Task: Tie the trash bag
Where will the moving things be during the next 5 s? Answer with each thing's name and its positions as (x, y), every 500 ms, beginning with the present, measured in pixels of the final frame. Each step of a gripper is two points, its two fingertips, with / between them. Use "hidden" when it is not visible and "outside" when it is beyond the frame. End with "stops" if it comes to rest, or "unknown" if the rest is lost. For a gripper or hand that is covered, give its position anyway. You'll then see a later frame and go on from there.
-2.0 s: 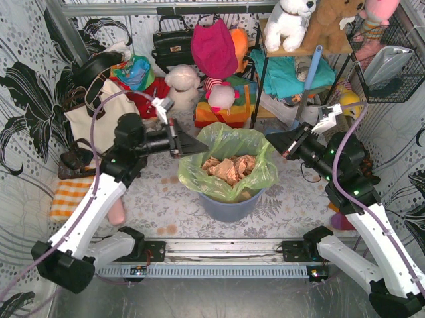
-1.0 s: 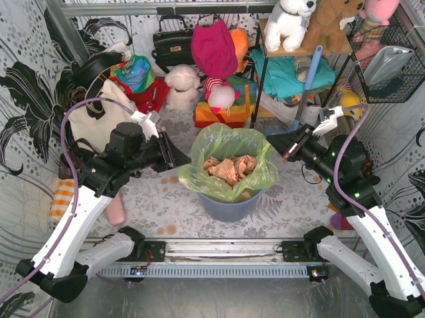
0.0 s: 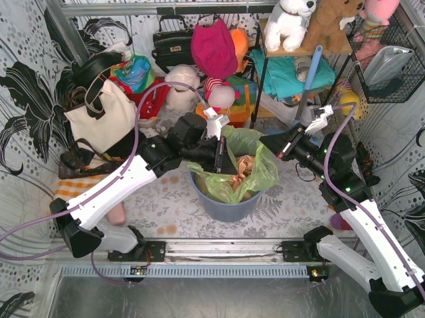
green plastic trash bag: (232, 165) (232, 165) (232, 164) (232, 164) (231, 163) (231, 161) (227, 154) (225, 148) (228, 146) stops
blue plastic bin: (229, 180) (229, 180) (229, 180) (229, 180) (229, 180) (229, 180) (229, 180) (228, 178) (224, 171) stops
robot's left gripper: (235, 171)/(236, 171) (194, 147)/(208, 148) (177, 168)/(187, 161) (186, 161)/(188, 155) (185, 156)/(185, 156) (183, 127)/(183, 127) (182, 99)/(182, 99) (176, 80)/(176, 80) (178, 85)/(186, 93) (205, 102)/(210, 114) (215, 101)/(214, 115)
robot's right gripper: (261, 137)/(261, 137) (261, 137)/(261, 137) (259, 138)/(259, 138) (258, 138)/(258, 138) (257, 138)/(257, 138) (259, 133)/(259, 133) (255, 100)/(255, 100) (256, 76)/(256, 76) (254, 99)/(256, 96) (255, 105)/(260, 99) (245, 103)/(251, 96)

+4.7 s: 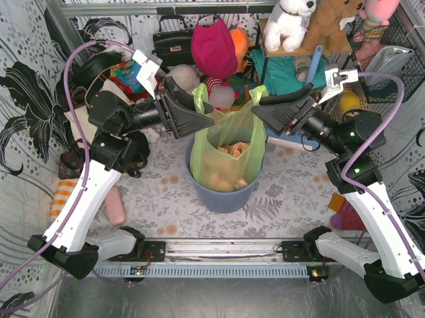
green plastic trash bag: (228, 146) (226, 143) (217, 144) (212, 139) (221, 136) (225, 134) (218, 134) (211, 135) (206, 137) stops
blue plastic bin: (224, 171) (224, 171) (214, 171) (210, 170) (219, 164) (223, 160) (217, 161) (209, 164) (205, 166) stops
robot's left gripper: (211, 106)/(212, 119) (216, 92)/(215, 106) (178, 91)/(181, 114) (194, 78)/(200, 92) (185, 82)/(191, 98) (196, 61)/(202, 76) (188, 80)/(194, 96) (184, 64)/(192, 79) (179, 70)/(189, 85) (166, 97)/(177, 110) (155, 128)/(168, 127)
robot's right gripper: (254, 106)/(259, 99) (239, 91)/(243, 85) (257, 88)/(257, 77) (238, 84)/(241, 80) (248, 88)/(249, 81) (245, 68)/(248, 63) (243, 84)/(246, 80) (245, 64)/(248, 59) (255, 70)/(260, 64) (244, 81)/(252, 76) (238, 86)/(239, 86)

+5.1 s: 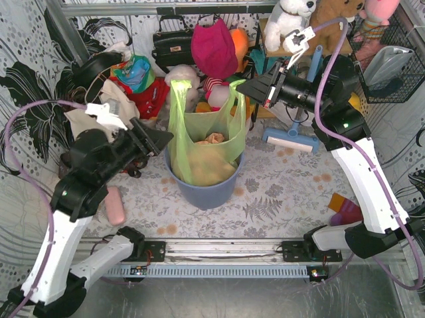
green plastic trash bag: (205, 139) (205, 139) (206, 143) (215, 143) (223, 140) stops
blue plastic bin: (205, 166) (205, 166) (207, 169) (214, 169) (221, 166) stops
robot's left gripper: (160, 137)/(172, 134) (153, 157)/(163, 153) (166, 162)/(168, 162) (181, 150)/(182, 150) (188, 141)/(192, 142) (172, 110)/(185, 112) (183, 76)/(193, 81) (227, 112)/(227, 120) (244, 138)/(251, 155) (242, 117)/(255, 135) (245, 99)/(263, 120)
robot's right gripper: (239, 86)/(239, 86) (239, 85)/(239, 85) (239, 85)/(239, 85) (253, 94)/(253, 94) (259, 104)/(259, 104) (258, 96)/(266, 91) (261, 93)/(271, 87) (263, 94)/(273, 88) (257, 99)/(265, 92) (261, 95)/(261, 95) (261, 94)/(261, 94)

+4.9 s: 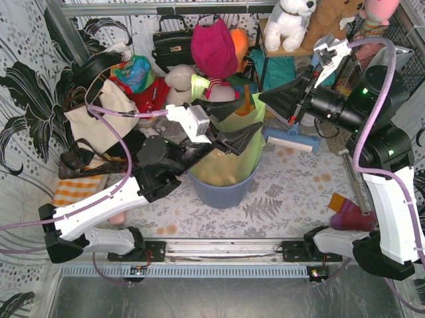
robot's left gripper: (243, 101)/(261, 121) (257, 94)/(270, 107) (263, 97)/(264, 98) (265, 100)/(265, 100) (263, 117)/(263, 117) (267, 120)/(267, 120) (268, 120)/(268, 120) (259, 114)/(259, 114) (241, 109)/(241, 109) (234, 106)/(234, 106) (233, 105)/(233, 105)
robot's right gripper: (261, 94)/(261, 94) (260, 95)/(260, 95) (263, 96)/(263, 96) (262, 95)/(270, 85) (229, 78)/(236, 65) (201, 85)/(206, 70) (199, 79)/(199, 79) (220, 81)/(220, 81) (236, 97)/(236, 97) (245, 109)/(245, 109) (238, 122)/(238, 122)

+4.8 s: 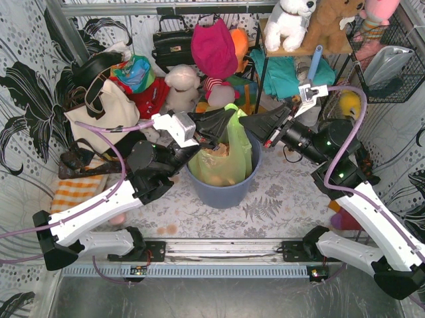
robot's left gripper: (234, 105)/(234, 105) (234, 104)/(234, 104) (235, 102)/(235, 102) (236, 104)/(236, 104) (239, 107)/(239, 107) (240, 114)/(240, 114) (241, 118)/(241, 118) (205, 94)/(219, 102) (198, 101)/(208, 102) (216, 121)/(223, 124) (220, 129)/(222, 130)
robot's right gripper: (240, 117)/(240, 117) (239, 129)/(239, 129) (228, 140)/(228, 140) (216, 143)/(216, 143) (220, 140)/(220, 140) (232, 130)/(232, 130) stops

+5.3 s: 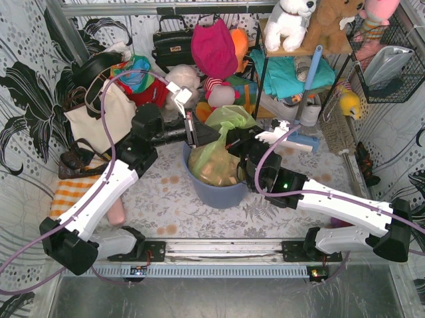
robot's left gripper: (221, 134)/(221, 134) (218, 144)/(218, 144) (213, 143)/(217, 146) (197, 119)/(208, 126) (201, 108)/(218, 123) (212, 115)/(212, 115) (211, 126)/(211, 126) (215, 138)/(215, 138) (217, 150)/(217, 150) (220, 158)/(220, 158) (210, 146)/(216, 155)
robot's right gripper: (230, 125)/(230, 125) (225, 127)/(225, 127) (223, 126)/(223, 126) (224, 126)/(224, 126) (224, 127)/(224, 127) (225, 132)/(225, 132) (225, 128)/(225, 128) (229, 120)/(229, 120) (226, 117)/(226, 117) (214, 124)/(214, 124) (204, 133)/(204, 133)

